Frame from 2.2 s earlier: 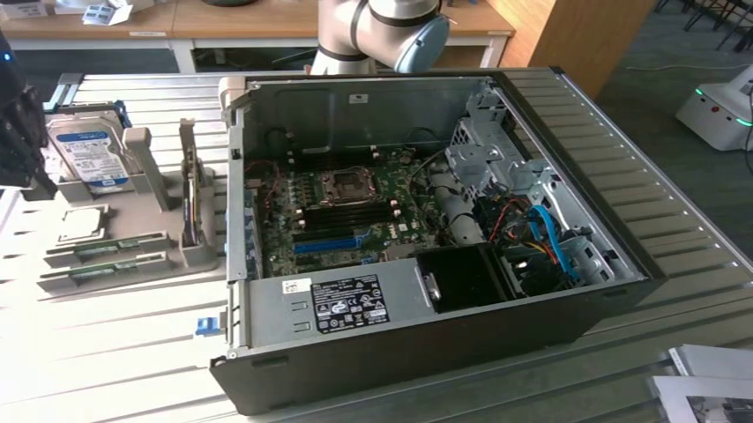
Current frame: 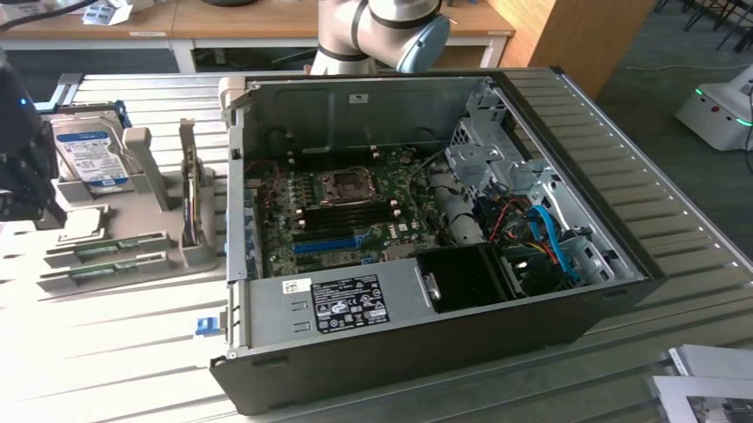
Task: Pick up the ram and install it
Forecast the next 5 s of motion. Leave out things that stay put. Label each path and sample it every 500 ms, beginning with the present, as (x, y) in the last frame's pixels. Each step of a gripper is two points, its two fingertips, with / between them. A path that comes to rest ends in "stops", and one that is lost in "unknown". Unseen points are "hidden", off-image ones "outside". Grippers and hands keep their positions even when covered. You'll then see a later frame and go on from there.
black robot gripper: (54, 234)/(62, 223) (60, 241)/(67, 231) (64, 248)/(71, 237) (69, 255)/(75, 244) (72, 260)/(78, 249) (74, 264)/(80, 253) (77, 268)/(83, 256) (79, 272)/(85, 260) (82, 276)/(87, 264) (85, 280)/(89, 268) (86, 281)/(91, 270)

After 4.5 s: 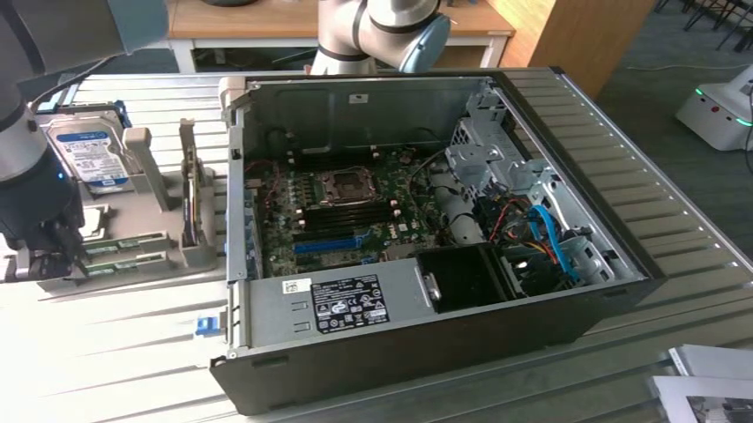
black robot gripper: (85, 280)/(89, 268) (86, 281)/(91, 270) (87, 282)/(92, 270) (88, 282)/(93, 270) (90, 279)/(94, 268) (91, 277)/(96, 265) (93, 274)/(97, 262) (94, 271)/(99, 260) stops

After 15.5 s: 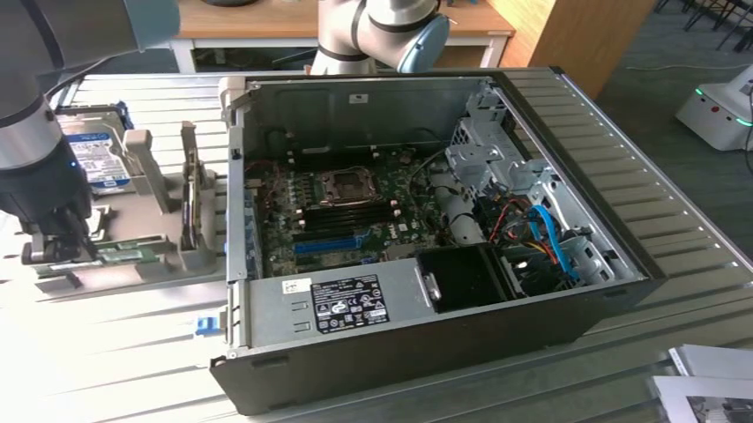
green RAM stick: (92, 260) (89, 256) (85, 253) (82, 250) (80, 248) (78, 246) (75, 243) (73, 241) (70, 238) (67, 233) (63, 228)
black robot gripper: (94, 258)/(95, 255) (91, 255)/(92, 252) (88, 252)/(89, 249) (85, 249)/(86, 246) (82, 247)/(83, 243) (80, 244)/(81, 241) (78, 242)/(79, 239) (75, 240)/(77, 236) (73, 237)/(74, 233) (69, 232)/(70, 228) (65, 227)/(66, 223)

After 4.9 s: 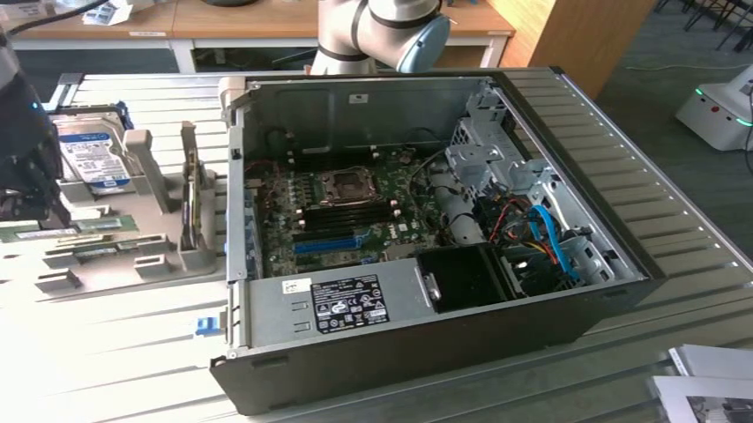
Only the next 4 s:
green RAM stick: (64, 229) (59, 224) (55, 219) (51, 213) (47, 208) (43, 203) (39, 197) (35, 192) (31, 187)
black robot gripper: (66, 228)/(67, 224) (61, 222)/(63, 219) (57, 217)/(58, 213) (53, 211)/(54, 208) (48, 206)/(49, 202) (44, 200)/(45, 197) (40, 195)/(41, 191) (36, 189)/(37, 186) (32, 184)/(34, 181)

